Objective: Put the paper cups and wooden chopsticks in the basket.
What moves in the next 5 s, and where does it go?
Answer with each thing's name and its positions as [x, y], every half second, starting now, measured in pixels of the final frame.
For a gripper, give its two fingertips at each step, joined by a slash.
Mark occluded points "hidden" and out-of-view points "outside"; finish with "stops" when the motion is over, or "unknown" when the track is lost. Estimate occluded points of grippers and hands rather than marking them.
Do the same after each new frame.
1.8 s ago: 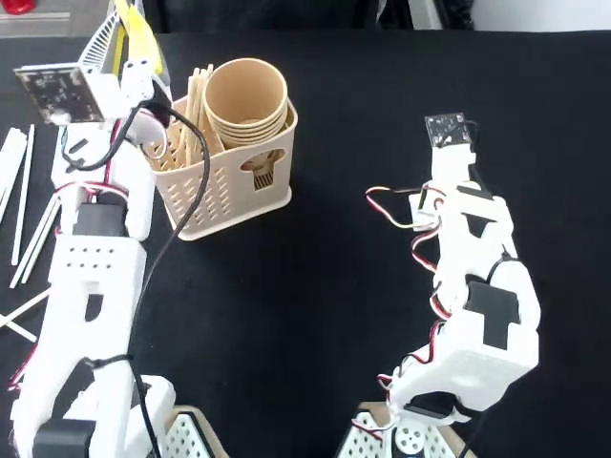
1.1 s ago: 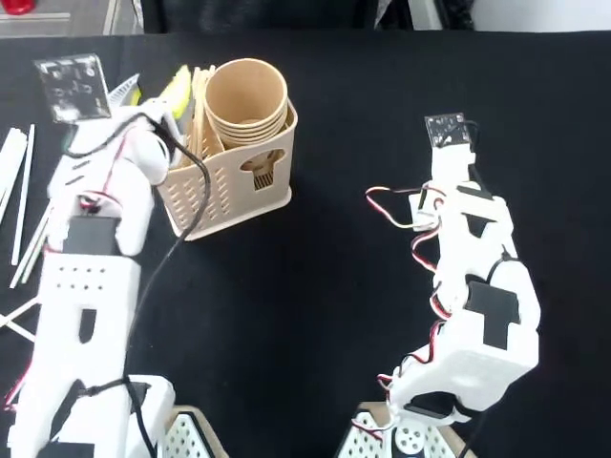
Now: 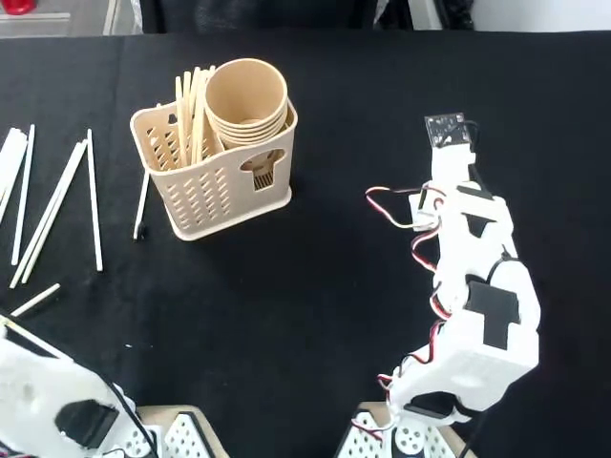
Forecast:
wooden chopstick: [4, 321] [2, 320] [3, 293] [19, 186] [80, 69] [150, 92] [175, 133] stops
wooden chopstick: [13, 326] [13, 326] hidden hidden [8, 384] [8, 384] hidden [8, 384] [8, 384] [8, 384] [4, 416]
left gripper: outside outside outside [2, 99]/[11, 103] [44, 40]/[60, 41] [109, 39]/[137, 34] [53, 135]/[70, 127] outside outside outside outside

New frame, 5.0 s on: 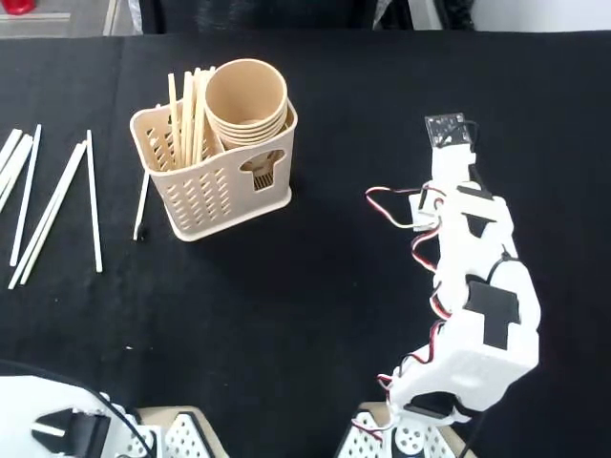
wooden chopstick: [4, 416] [4, 320] [10, 42] [88, 51] [166, 59] [186, 134] stops
wooden chopstick: [95, 200] [95, 200] [95, 200] hidden hidden [95, 200] [95, 200] [90, 201] [69, 202] [48, 194] [31, 154]
wooden chopstick: [54, 212] [54, 212] [54, 212] [54, 212] [54, 212] [54, 212] [54, 212] [54, 213] [52, 221] [51, 227] [51, 228]
left gripper: outside outside outside outside [151, 21]/[160, 19] [112, 33]/[159, 25] [29, 141]/[69, 128] [50, 189]/[90, 175] [50, 188]/[73, 180] [45, 179]/[54, 176] [23, 140]/[30, 137]

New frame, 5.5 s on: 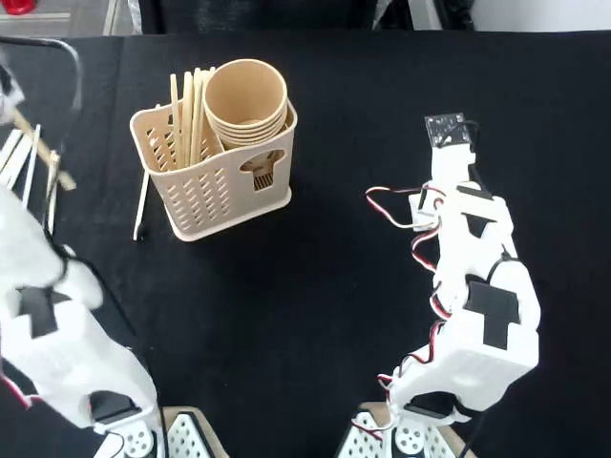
wooden chopstick: [13, 114] [72, 123] [69, 110] [129, 80] [153, 107] [177, 134] [177, 134] [178, 135] [183, 141] stops
wooden chopstick: [147, 172] [147, 172] [147, 172] [147, 172] [147, 172] [147, 172] [148, 171] [149, 171] [146, 171] [132, 179] [99, 218]
left gripper: [0, 101]/[6, 97] [42, 73]/[53, 69] [29, 57]/[42, 52] [96, 56]/[113, 52] [79, 131]/[110, 124] [63, 205]/[107, 197] [85, 205]/[126, 198] [106, 203]/[144, 197] [119, 198]/[151, 194] [117, 210]/[130, 209] [88, 251]/[112, 250]

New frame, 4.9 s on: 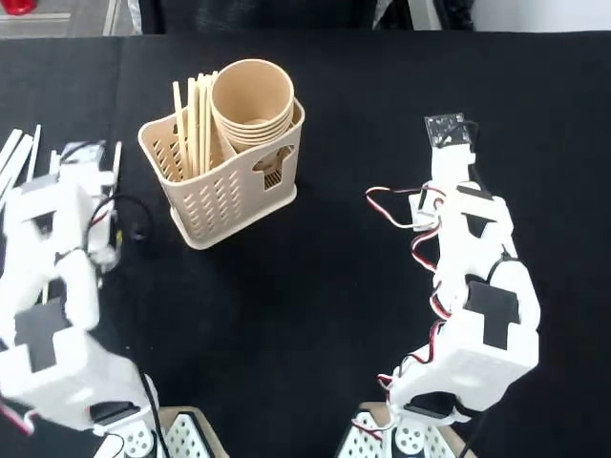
wooden chopstick: [109, 213] [61, 240] [61, 240] hidden hidden [15, 179] [32, 172] [47, 152] [62, 90] [118, 66] [156, 99]
wooden chopstick: [51, 229] [51, 229] [51, 229] hidden hidden [10, 179] [27, 167] [42, 146] [60, 92] [116, 68] [158, 101]
left gripper: [95, 243]/[115, 244] [59, 281]/[99, 275] [38, 227]/[84, 216] [43, 216]/[88, 200] [25, 192]/[55, 181] [7, 169]/[22, 162] [14, 138]/[27, 133] [20, 104]/[34, 99] [35, 64]/[52, 57] [103, 53]/[121, 48] [123, 94]/[141, 90]

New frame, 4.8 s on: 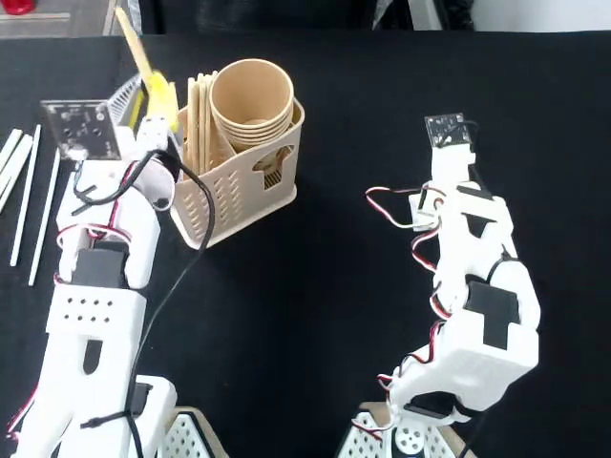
wooden chopstick: [153, 90] [160, 112] [167, 134] [172, 148] [172, 148] [172, 148] [172, 148] [172, 148] [172, 148] [172, 148] [176, 146]
wooden chopstick: [153, 94] [167, 112] [181, 131] [189, 142] stops
wooden chopstick: [45, 218] [46, 213] [47, 209] [47, 206] [42, 208] [27, 209] [8, 205] [33, 177] [65, 80] [137, 123] [147, 158]
left gripper: [140, 73]/[156, 72] [97, 124]/[119, 119] [54, 175]/[82, 166] [32, 206]/[60, 195] [33, 203]/[51, 196] [22, 203]/[33, 198] [8, 210]/[19, 204] [0, 137]/[11, 131] [52, 76]/[66, 73] [135, 107]/[157, 103] [126, 108]/[164, 100]

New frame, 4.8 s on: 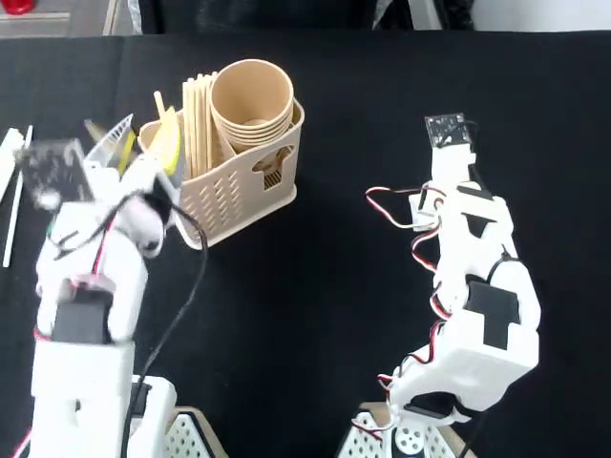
wooden chopstick: [172, 148] [183, 142] stops
wooden chopstick: [134, 164] [166, 149] stops
wooden chopstick: [18, 196] [18, 196] [18, 196] [18, 196] [18, 196] [18, 196] [19, 196] [21, 188] [24, 177] [35, 160] [83, 92]
left gripper: [133, 114]/[173, 107] [116, 98]/[151, 89] [0, 181]/[27, 172] [0, 197]/[11, 184] [0, 203]/[11, 192] [0, 204]/[13, 194] [0, 204]/[13, 195] [12, 186]/[24, 180] [17, 165]/[29, 161] [25, 134]/[38, 130] [60, 59]/[76, 54]

